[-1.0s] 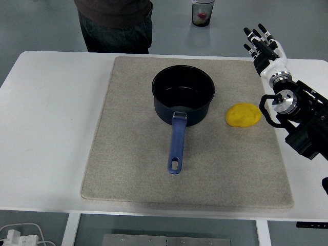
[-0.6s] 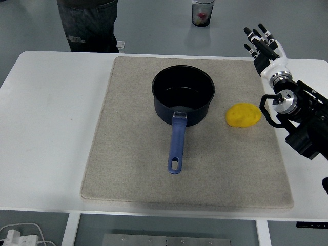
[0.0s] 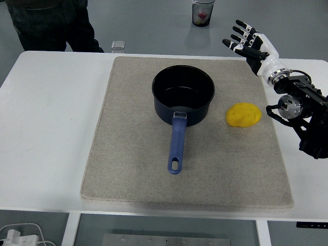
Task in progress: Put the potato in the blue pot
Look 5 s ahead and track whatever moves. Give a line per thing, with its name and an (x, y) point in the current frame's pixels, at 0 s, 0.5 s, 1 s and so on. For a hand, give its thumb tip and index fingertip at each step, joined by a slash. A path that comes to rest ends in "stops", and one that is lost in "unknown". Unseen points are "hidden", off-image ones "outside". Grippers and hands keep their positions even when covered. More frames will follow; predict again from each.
yellow potato: (243, 115) (243, 115) (243, 115) (243, 115) (243, 115) (243, 115) (243, 113) (243, 113) (245, 111) (248, 89) (236, 67)
black and white robot hand: (223, 41)/(237, 22) (232, 70)/(240, 45) (258, 89)/(261, 59) (252, 108)/(252, 77) (248, 116)/(248, 85) (244, 123)/(243, 92) (240, 126)/(239, 94) (237, 122)/(236, 95) (237, 117)/(235, 96) (239, 94)/(238, 75) (227, 73)/(225, 53)

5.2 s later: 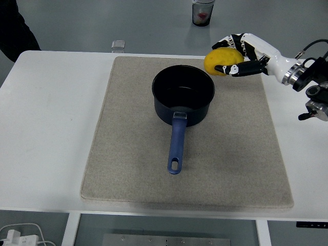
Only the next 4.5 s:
yellow potato: (224, 61) (189, 68) (172, 75) (172, 81) (177, 89) (186, 100) stops
black and white robot hand: (215, 68)/(212, 47) (180, 74)/(177, 55) (164, 81)/(160, 62) (164, 87)/(160, 69) (166, 86)/(163, 63) (173, 78)/(172, 44) (189, 55)/(194, 25) (217, 38)/(226, 18) (243, 37)/(248, 22) (252, 39)/(257, 25)

